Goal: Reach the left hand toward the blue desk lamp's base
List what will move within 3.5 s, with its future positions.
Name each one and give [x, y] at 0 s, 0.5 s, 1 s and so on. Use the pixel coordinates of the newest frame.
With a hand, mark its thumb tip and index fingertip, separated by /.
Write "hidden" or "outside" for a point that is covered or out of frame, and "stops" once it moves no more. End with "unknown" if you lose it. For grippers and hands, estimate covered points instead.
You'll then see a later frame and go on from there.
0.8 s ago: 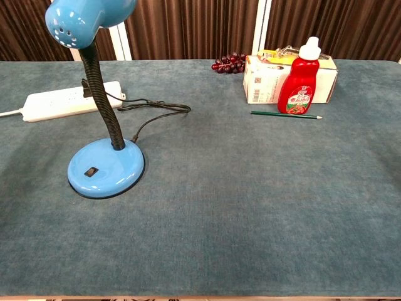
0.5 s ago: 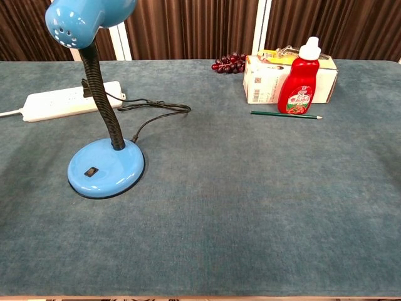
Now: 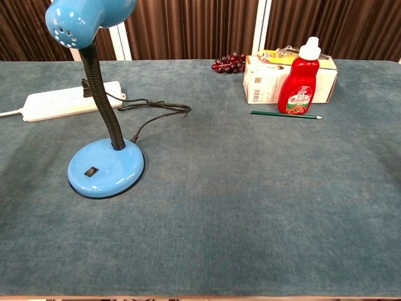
left hand: outside outside [0, 169]/[39, 133] [38, 190]/[77, 154] [51, 199]/[90, 165] [56, 203]/[95, 169] [54, 189]/[91, 155] [53, 178]/[87, 145]

